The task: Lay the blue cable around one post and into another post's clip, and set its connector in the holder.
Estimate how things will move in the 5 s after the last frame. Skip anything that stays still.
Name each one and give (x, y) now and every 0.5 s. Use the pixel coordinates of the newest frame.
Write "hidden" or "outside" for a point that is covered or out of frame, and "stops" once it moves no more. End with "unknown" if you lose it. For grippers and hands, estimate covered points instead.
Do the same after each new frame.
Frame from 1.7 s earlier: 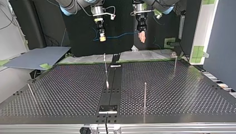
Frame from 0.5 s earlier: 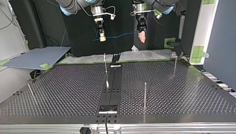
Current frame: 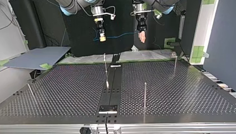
blue cable: (126, 34) (126, 34) (126, 34) (126, 34) (126, 34) (126, 34) (126, 31) (126, 27) (127, 28) (128, 35) (126, 39)
robot's left gripper: (142, 36) (142, 36) (142, 36) (142, 36) (142, 36) (142, 36) (140, 35) (139, 27) (141, 26) (144, 28) (142, 38)
robot's right gripper: (103, 39) (103, 39) (103, 39) (103, 39) (103, 39) (103, 39) (104, 36) (105, 30) (107, 37) (107, 47) (104, 47)

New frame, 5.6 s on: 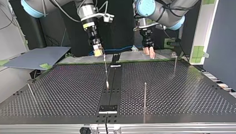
blue cable: (125, 48) (127, 56) (128, 67) (126, 79) (122, 91) (120, 96) (120, 93) (119, 89) (116, 90) (118, 87) (118, 82)
robot's left gripper: (149, 52) (163, 66) (168, 78) (169, 86) (166, 92) (169, 103) (167, 101) (160, 92) stops
robot's right gripper: (99, 52) (96, 59) (100, 67) (96, 80) (85, 97) (78, 105) (83, 95) (85, 89) (75, 86) (76, 78) (76, 67)

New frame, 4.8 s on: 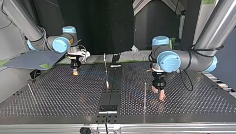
blue cable: (119, 83) (118, 80) (115, 78) (116, 78) (116, 78) (117, 78) (117, 77) (117, 77) (121, 72) (125, 72) (124, 70)
robot's right gripper: (77, 71) (74, 60) (69, 45) (72, 48) (73, 52) (77, 50) (82, 44) (85, 36) (89, 28) (89, 35) (86, 42)

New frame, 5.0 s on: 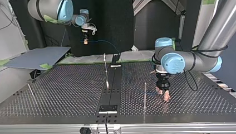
robot's left gripper: (163, 92) (163, 92) (163, 92) (163, 92) (161, 92) (161, 92) (156, 91) (153, 90) (157, 87) (157, 86) (170, 83)
robot's right gripper: (86, 42) (83, 48) (79, 52) (77, 53) (78, 52) (79, 52) (79, 52) stops

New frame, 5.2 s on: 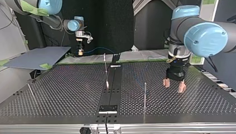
robot's left gripper: (174, 83) (181, 90) (172, 86) (164, 90) (165, 86) (163, 86) (163, 85) (163, 85) (160, 77) (144, 68) (131, 55)

